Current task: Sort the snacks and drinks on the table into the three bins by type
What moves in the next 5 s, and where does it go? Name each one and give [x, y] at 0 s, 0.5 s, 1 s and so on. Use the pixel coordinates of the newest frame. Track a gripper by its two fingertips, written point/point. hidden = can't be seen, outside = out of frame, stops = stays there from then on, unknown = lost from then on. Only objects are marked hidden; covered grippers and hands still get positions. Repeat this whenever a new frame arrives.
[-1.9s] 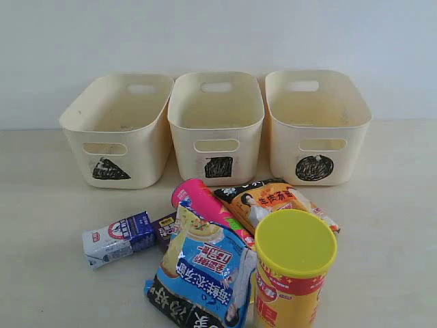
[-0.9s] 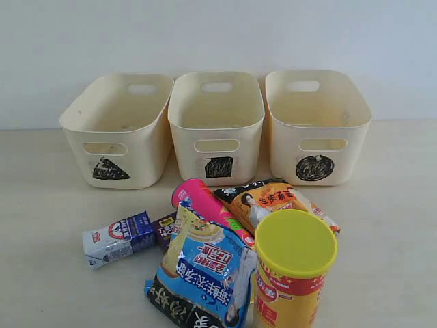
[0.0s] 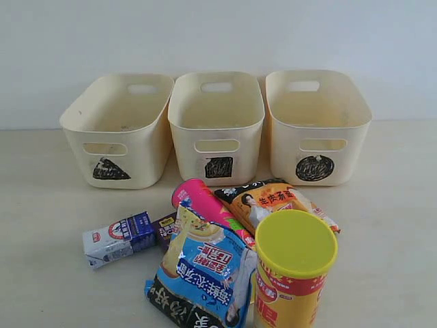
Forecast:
yellow chips can: [291, 280] [291, 280] [291, 280] [291, 280] [291, 280] [291, 280] [291, 280] [291, 279] [297, 235] [280, 132] [204, 69]
robot's right gripper: outside outside [399, 288]/[402, 286] [323, 317]/[367, 241] [281, 293]/[336, 234] [275, 294]/[328, 236] [247, 316]/[302, 243] [241, 298]/[296, 233] [256, 283]/[292, 237] [238, 28]/outside [161, 7]/outside

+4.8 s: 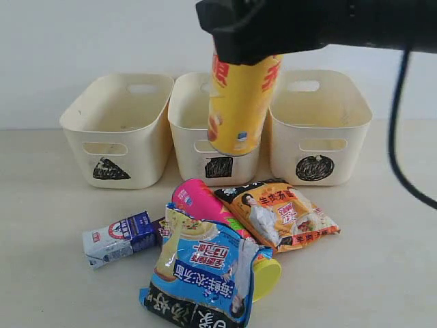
yellow chips can: [243, 75] [146, 59] [105, 81] [110, 112] [122, 115] [114, 116] [114, 118] [123, 116] [115, 116] [114, 116] [119, 117]
robot's right gripper: [195, 13]/outside outside [60, 46]/[101, 29] [77, 92]/[112, 75] [62, 83]/[112, 60] [128, 106]/[128, 106] [177, 149]/[178, 149] [244, 238]/[244, 238] [266, 323]/[276, 322] [218, 323]/[278, 311] outside/[263, 322]

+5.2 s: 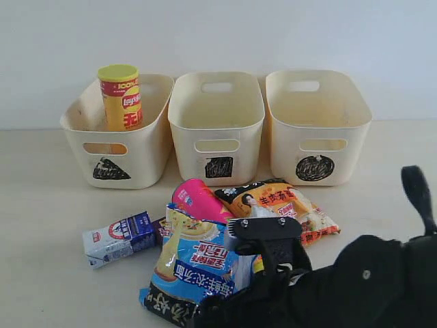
blue noodle packet: [202, 271] [200, 272] [185, 275] [156, 228] [219, 142] [306, 49] [314, 51] [310, 71] [317, 98] [328, 124] [328, 124]
robot's right gripper: outside/[250, 324] outside/[222, 319] [172, 317]/[195, 312] [140, 283]/[164, 275] [242, 114]/[262, 113] [312, 53]/[329, 56] [296, 76]/[309, 80] [298, 91]/[312, 95] [298, 86]/[333, 95] [340, 47]/[347, 48] [361, 65]/[361, 65]

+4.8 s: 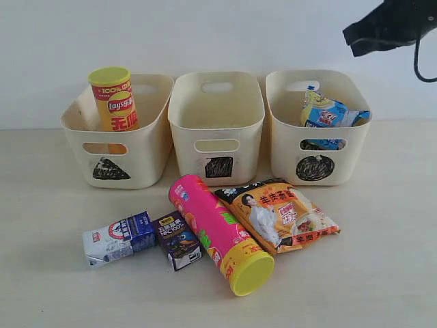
orange noodle packet: [277, 215] [277, 215] [277, 215] [277, 215] [276, 214] [269, 210] [263, 202] [268, 204] [281, 202] [285, 159] [341, 46]
pink chips can: [221, 234] [221, 234] [221, 234] [221, 234] [219, 233] [214, 228] [210, 225] stops
robot's right gripper: [353, 51]/[353, 51] [350, 122]/[350, 122] [317, 259]/[333, 200] [294, 278]/[307, 212] [289, 271]/[299, 207] [261, 244]/[272, 186] [256, 223]/[260, 200] [260, 224]/[265, 203] [275, 209]/[281, 193] [280, 162]/[290, 145] [330, 34]/[350, 25]

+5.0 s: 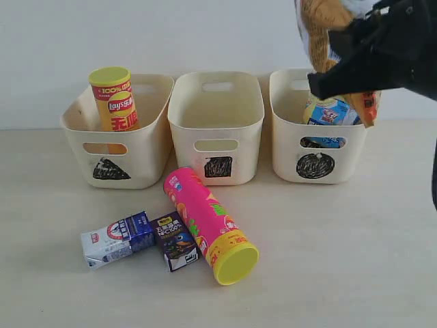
orange noodle packet: [341, 46] [346, 46] [309, 76] [302, 113] [309, 115] stops
robot's right gripper: [330, 34]/[350, 25] [339, 35]/[354, 37] [304, 62]/[315, 66] [293, 68]/[323, 77] [313, 55]/[313, 55] [318, 73]/[318, 73] [350, 112]/[350, 112] [404, 114]/[404, 114] outside outside outside

